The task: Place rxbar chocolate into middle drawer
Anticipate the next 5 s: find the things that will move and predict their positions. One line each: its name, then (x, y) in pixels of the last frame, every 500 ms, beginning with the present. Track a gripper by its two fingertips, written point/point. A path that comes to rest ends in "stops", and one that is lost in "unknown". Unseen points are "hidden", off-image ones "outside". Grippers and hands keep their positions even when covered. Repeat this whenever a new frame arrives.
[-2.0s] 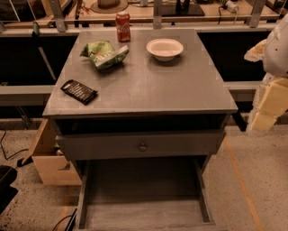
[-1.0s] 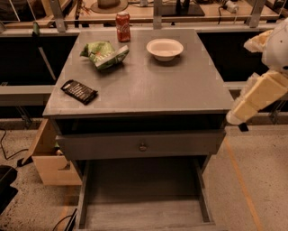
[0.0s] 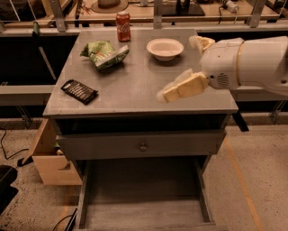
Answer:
black chocolate RXBAR: (79, 92) (79, 92) (79, 92) (79, 92) (79, 92) (79, 92) (79, 92) (79, 92) (79, 92) (77, 93) (70, 96)
robot gripper with yellow padded fingers: (159, 98)/(190, 40) (135, 88)/(171, 27) (120, 91)/(154, 31) (88, 99)/(127, 48) (66, 104)/(107, 60) (62, 105)/(102, 66) (63, 107)/(101, 69) (65, 109)/(100, 75) (63, 109)/(95, 79) (62, 107)/(88, 82) (64, 101)/(75, 89)

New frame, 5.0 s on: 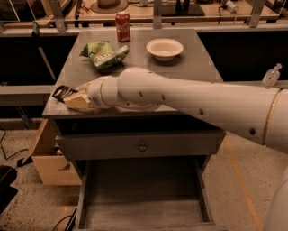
black chocolate RXBAR: (70, 96) (70, 96) (70, 96) (70, 96) (67, 80) (62, 55) (58, 30) (122, 69) (150, 102) (164, 134) (170, 161)
robot gripper with yellow padded fingers: (64, 101)/(75, 89) (64, 101)/(75, 89) (64, 101)/(75, 89) (64, 101)/(75, 89) (62, 85)/(71, 73) (58, 61)/(66, 48) (54, 37)/(60, 23) (119, 74)/(128, 60) (146, 108)/(157, 94) (159, 139)/(171, 127) (165, 166)/(176, 156)

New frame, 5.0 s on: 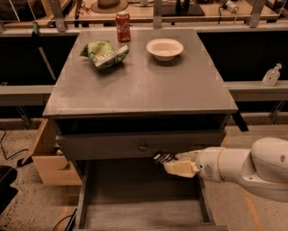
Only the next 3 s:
black chocolate RXBAR: (170, 161) (169, 158) (167, 160) (162, 166) (152, 182) (145, 189) (142, 191)
robot gripper with yellow padded fingers: (165, 166)/(176, 156) (166, 165)/(175, 154) (164, 167)/(171, 155) (159, 173)/(166, 161) (149, 189)/(156, 176) (143, 195)/(149, 183) (140, 197)/(146, 185)

